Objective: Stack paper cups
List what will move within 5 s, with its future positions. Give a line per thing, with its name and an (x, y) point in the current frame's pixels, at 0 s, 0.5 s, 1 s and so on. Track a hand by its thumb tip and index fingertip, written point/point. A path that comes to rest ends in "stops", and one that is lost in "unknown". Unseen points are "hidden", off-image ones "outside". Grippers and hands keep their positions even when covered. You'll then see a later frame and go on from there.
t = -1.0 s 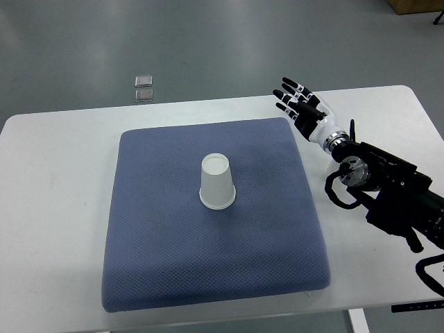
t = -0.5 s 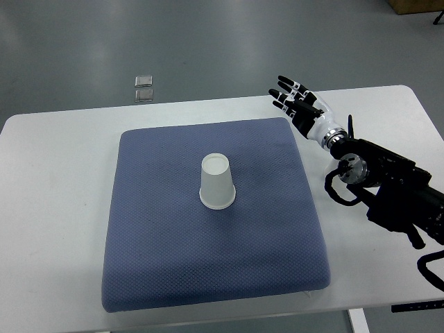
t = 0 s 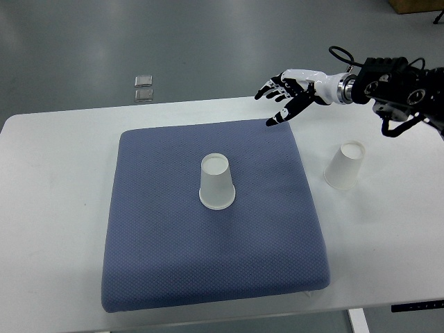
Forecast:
white paper cup: (345, 166) (345, 166) (345, 166) (345, 166) (346, 166) (347, 166) (352, 168) (357, 156) (345, 86) (293, 72) (229, 101)
black and white robot hand: (267, 124)/(255, 98) (326, 159)/(298, 145) (367, 116)/(335, 99) (368, 129)/(349, 109) (357, 153)/(342, 133) (348, 173)/(337, 153) (351, 176)/(340, 156) (353, 159)/(346, 145) (340, 85)/(330, 73) (288, 71)/(275, 59) (224, 101)/(210, 89)

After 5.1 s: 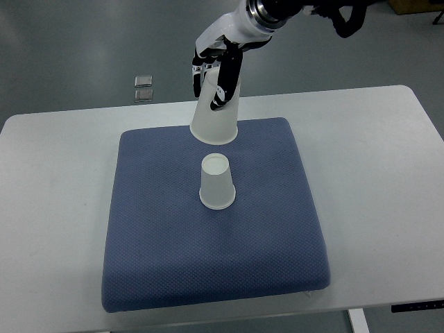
white paper cup: (216, 108) (216, 129) (212, 142) (215, 146) (218, 146) (223, 144) (222, 147) (225, 157) (221, 167) (216, 178) (216, 178)
black and white robot hand: (212, 108)/(197, 96) (212, 130)/(198, 117) (209, 142)/(195, 130) (211, 147)/(198, 135) (214, 147)/(201, 135) (219, 145)/(206, 133) (218, 148)/(207, 135) (222, 159)/(211, 145) (221, 168)/(206, 151) (201, 144)/(185, 120) (184, 83)/(182, 56)

